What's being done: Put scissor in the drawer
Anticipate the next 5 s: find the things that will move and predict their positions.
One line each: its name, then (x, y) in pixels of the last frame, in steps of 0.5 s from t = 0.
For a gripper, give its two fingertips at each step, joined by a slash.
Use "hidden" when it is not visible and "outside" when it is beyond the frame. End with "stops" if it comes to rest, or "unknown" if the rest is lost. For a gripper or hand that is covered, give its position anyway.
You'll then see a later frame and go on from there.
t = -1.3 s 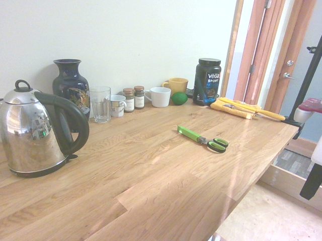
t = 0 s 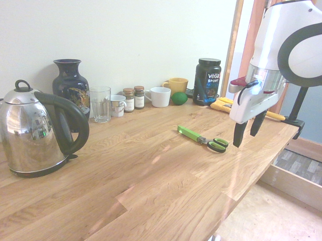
green and black scissors: (204, 140) (204, 140) (204, 140) (204, 140) (204, 140) (205, 141) (204, 141) (208, 134) (215, 122) (245, 123) (275, 125)
white robot gripper with black fingers: (236, 147)/(253, 136) (214, 144)/(230, 133) (202, 142)/(218, 133) (192, 145)/(207, 136) (194, 145)/(205, 139) (197, 144)/(202, 141) (198, 144)/(203, 141) (202, 137)/(206, 134) (209, 125)/(213, 122) (237, 127)/(242, 124) (265, 129)/(270, 125)

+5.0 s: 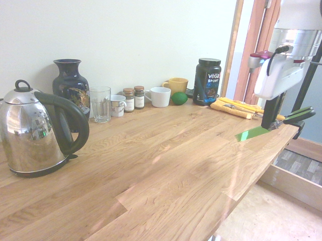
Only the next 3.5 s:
green and black scissors: (275, 125) (309, 153) (319, 192) (314, 213) (304, 226) (297, 231) (294, 233) (291, 234)
white robot gripper with black fingers: (265, 129)/(270, 125) (306, 154)/(311, 150) (320, 193)/(321, 188) (312, 215)/(315, 210) (301, 229)/(304, 224) (294, 234)/(298, 229) (290, 234)/(294, 228) (285, 229)/(294, 217)

